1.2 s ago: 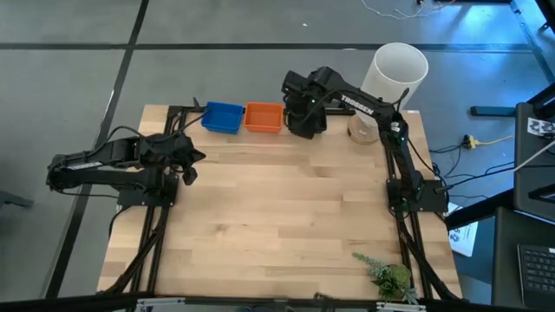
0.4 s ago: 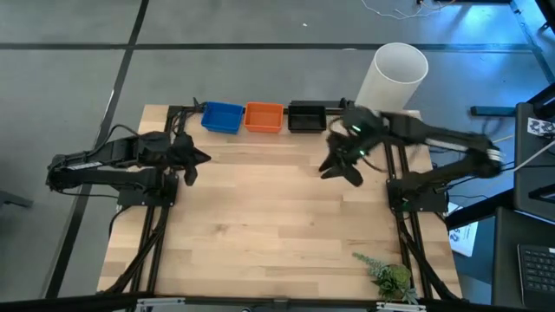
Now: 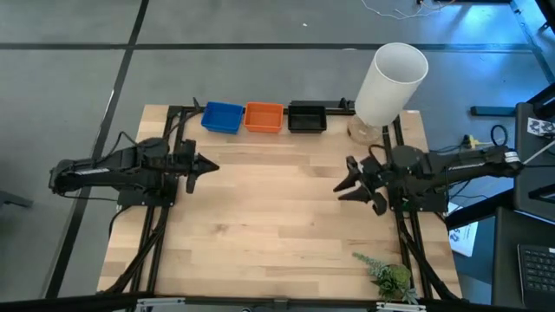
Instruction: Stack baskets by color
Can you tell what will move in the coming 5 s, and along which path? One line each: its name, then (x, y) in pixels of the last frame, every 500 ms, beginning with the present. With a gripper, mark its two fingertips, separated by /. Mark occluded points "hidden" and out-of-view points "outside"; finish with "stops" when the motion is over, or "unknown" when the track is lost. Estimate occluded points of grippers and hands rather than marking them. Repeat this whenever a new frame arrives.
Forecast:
robot's left gripper: (220, 167)/(220, 167) (213, 178)/(213, 178) stops
robot's right gripper: (338, 198)/(334, 191) (345, 209)/(341, 202) (350, 211)/(345, 204) (349, 204)/(345, 196) (352, 195)/(349, 188) stops

